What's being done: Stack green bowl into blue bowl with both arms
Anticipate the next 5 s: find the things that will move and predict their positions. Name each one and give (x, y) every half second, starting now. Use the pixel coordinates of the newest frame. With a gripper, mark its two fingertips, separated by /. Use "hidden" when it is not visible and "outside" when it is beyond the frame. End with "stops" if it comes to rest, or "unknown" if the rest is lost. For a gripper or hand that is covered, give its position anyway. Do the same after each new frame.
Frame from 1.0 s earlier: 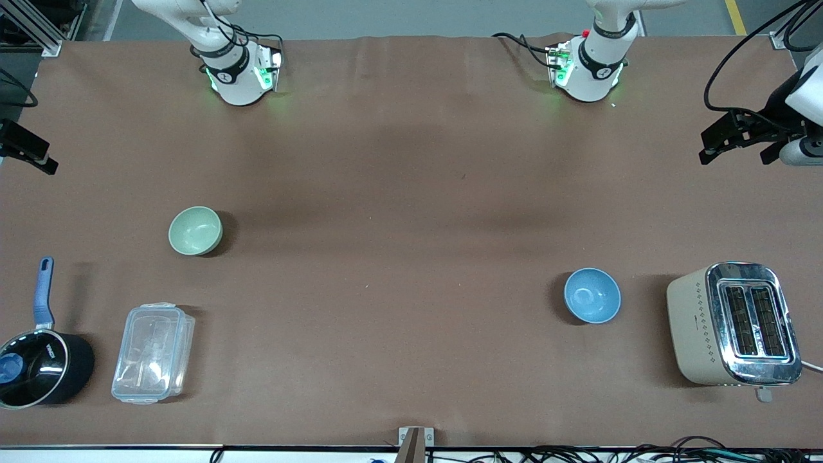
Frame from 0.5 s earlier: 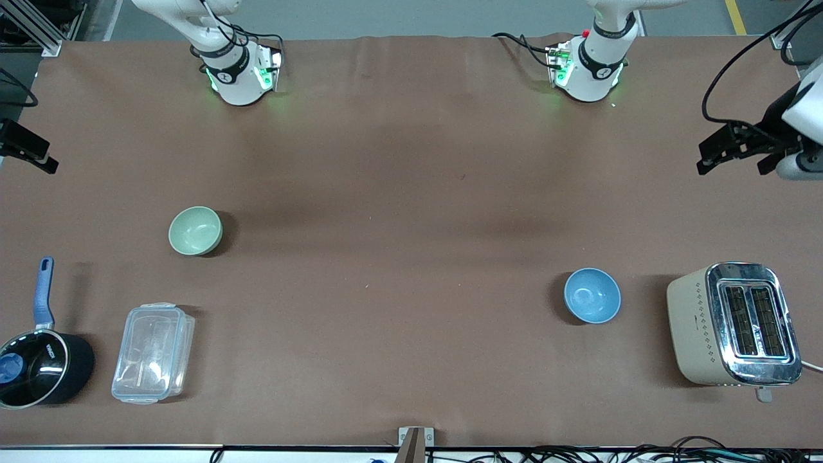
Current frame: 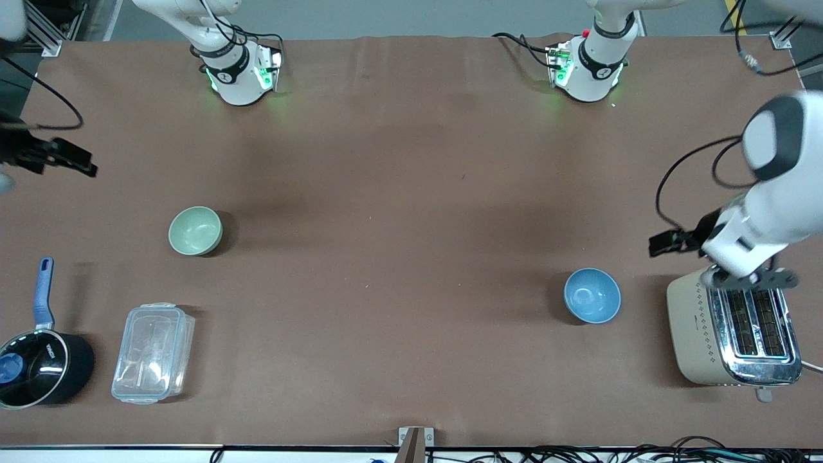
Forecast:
green bowl: (195, 230) (195, 230) (195, 230) (195, 230) (193, 237) (165, 240) (199, 250) (274, 241) (351, 231) (405, 228) (410, 236)
blue bowl: (592, 296) (591, 296) (581, 299) (570, 301) (495, 281) (418, 246) (408, 248) stops
robot's left gripper: (652, 253)/(697, 253) (613, 292)/(649, 293) (607, 292)/(619, 292) (608, 301)/(610, 301) (521, 281)/(523, 281) (435, 241)/(437, 241) (427, 255)/(442, 253) (523, 282)/(565, 272) (649, 241)/(703, 236) (725, 164)/(788, 166) (701, 152)/(760, 156)
robot's right gripper: (46, 171)/(95, 173) (118, 208)/(156, 211) (142, 233)/(175, 234) (163, 238)/(187, 239) (171, 241)/(174, 241) (139, 242)/(142, 242) (170, 250)/(173, 250) (260, 239)/(262, 240) (351, 223)/(353, 223) (380, 220)/(382, 220) (384, 228)/(386, 228)

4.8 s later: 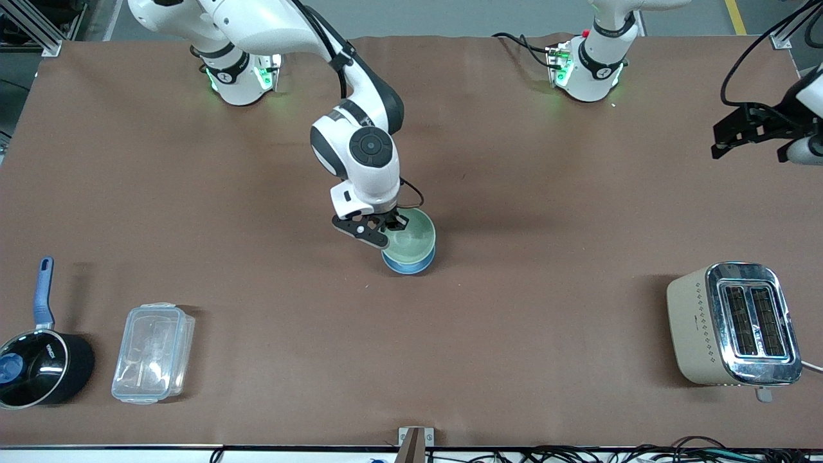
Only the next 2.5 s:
robot's left gripper: (714, 154)/(775, 157) (701, 155)/(759, 158) (701, 150)/(760, 154) (700, 153)/(759, 157) (698, 153)/(756, 157) (687, 156)/(745, 159)
robot's right gripper: (382, 226)/(384, 227) (387, 226)/(392, 228) (382, 231)/(388, 233) (273, 248)/(305, 263) (112, 227)/(158, 241) outside/(33, 171)

